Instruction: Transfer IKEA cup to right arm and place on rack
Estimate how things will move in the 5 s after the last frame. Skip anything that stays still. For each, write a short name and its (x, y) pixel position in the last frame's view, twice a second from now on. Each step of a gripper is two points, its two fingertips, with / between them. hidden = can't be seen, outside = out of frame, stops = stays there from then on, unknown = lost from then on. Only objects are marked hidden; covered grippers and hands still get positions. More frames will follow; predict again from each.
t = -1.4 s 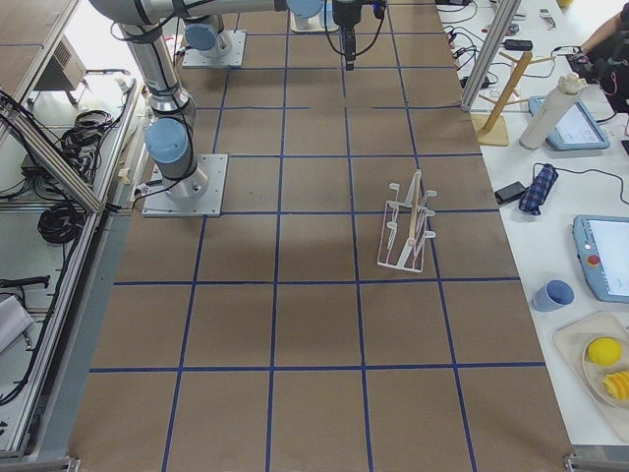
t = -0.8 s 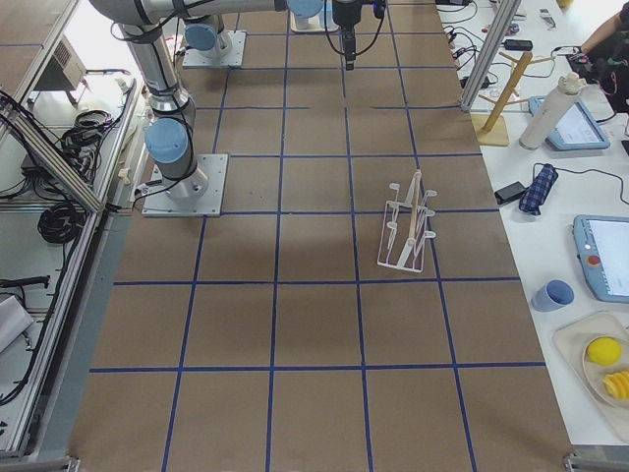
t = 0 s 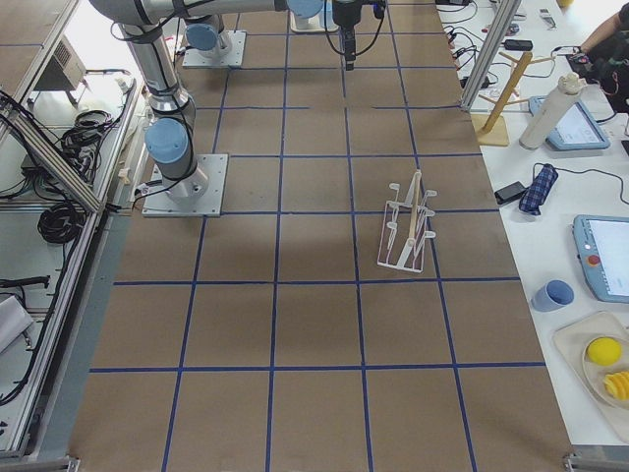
robot's left gripper: outside outside outside outside outside outside/(332, 2) (338, 2)/(331, 7) (338, 5)/(330, 10) (337, 8)/(330, 13) (336, 11)/(331, 14) (336, 11)/(336, 12)
robot's right gripper: (347, 52)/(349, 70) (347, 51)/(350, 70) (347, 51)/(350, 70) (347, 52)/(349, 70) (346, 52)/(349, 70) (347, 52)/(349, 70) (347, 53)/(349, 71) (347, 53)/(349, 71) (348, 55)/(350, 73) (354, 69)/(359, 88) (354, 90)/(361, 112)

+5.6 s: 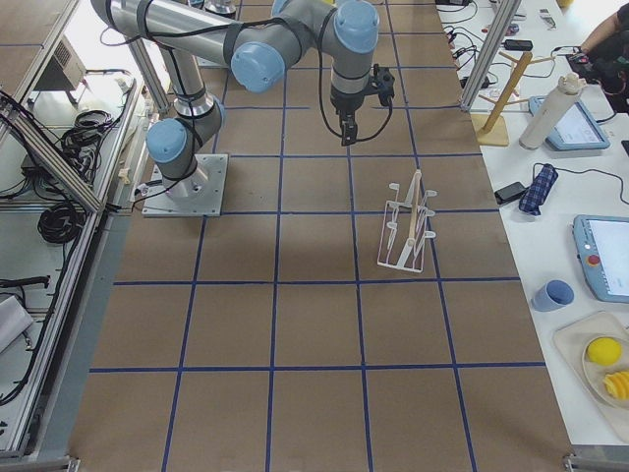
light blue cup: hidden hidden (356, 9) (352, 12) (346, 14) (339, 16) (332, 18) (331, 19) stops
robot's left gripper: outside/(348, 0) (355, 1)/(355, 1) (353, 16)/(353, 16) (347, 22)/(347, 21) (341, 23)/(342, 22) (333, 28)/(334, 27) (327, 36)/(327, 35) stops
robot's right gripper: (342, 114)/(347, 142) (331, 103)/(329, 137) (326, 67)/(315, 100) (331, 38)/(311, 65) (343, 20)/(316, 40) (344, 20)/(320, 42) (341, 20)/(322, 46) (343, 24)/(324, 50) (340, 27)/(322, 52) (342, 22)/(323, 47) (341, 20)/(323, 45)

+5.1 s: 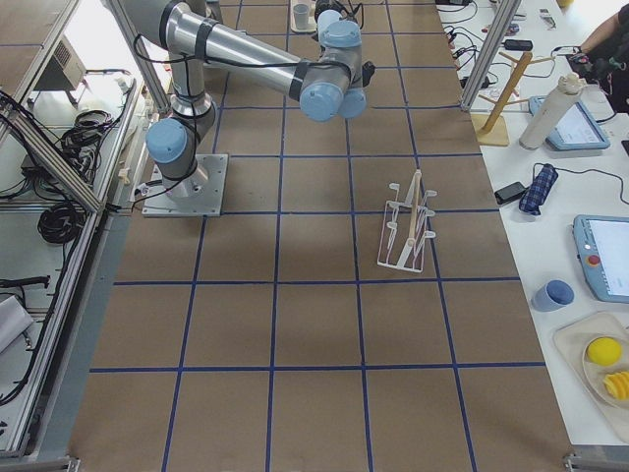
robot's left gripper: (325, 40)/(326, 39) (325, 40)/(326, 40) (325, 40)/(326, 39) (326, 40)/(326, 39) (326, 40)/(326, 39) (322, 44)/(330, 32) (324, 45)/(341, 24) (344, 44)/(360, 29) (364, 38)/(378, 28) (363, 22)/(371, 26) outside/(353, 11)
robot's right gripper: (341, 21)/(323, 45) (342, 22)/(324, 47) (342, 24)/(324, 47) (341, 26)/(327, 44) (341, 26)/(328, 43) (341, 26)/(329, 43) (345, 28)/(333, 45) (341, 41)/(331, 60) (333, 78)/(329, 98) (357, 120)/(356, 139) (385, 143)/(388, 160)

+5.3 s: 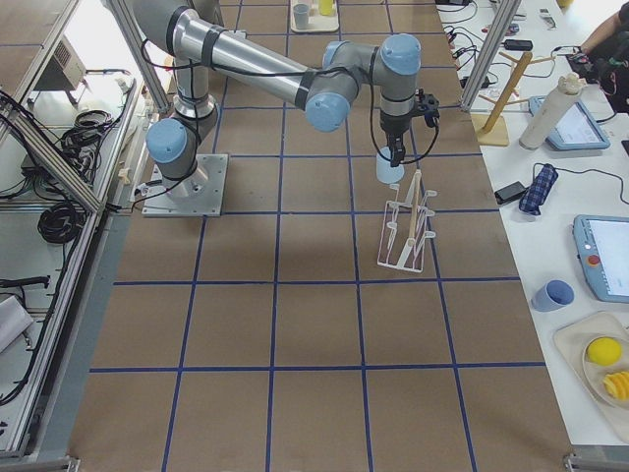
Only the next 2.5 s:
light blue cup: (389, 168) (392, 175) (393, 181) (394, 185) (395, 190) (395, 194)
robot's left gripper: outside/(344, 2) outside/(338, 3) outside outside stops
robot's right gripper: (393, 151)/(397, 167) (394, 158)/(398, 174) (396, 164)/(401, 181) (397, 159)/(403, 183) (388, 130)/(394, 154) (361, 75)/(363, 95)

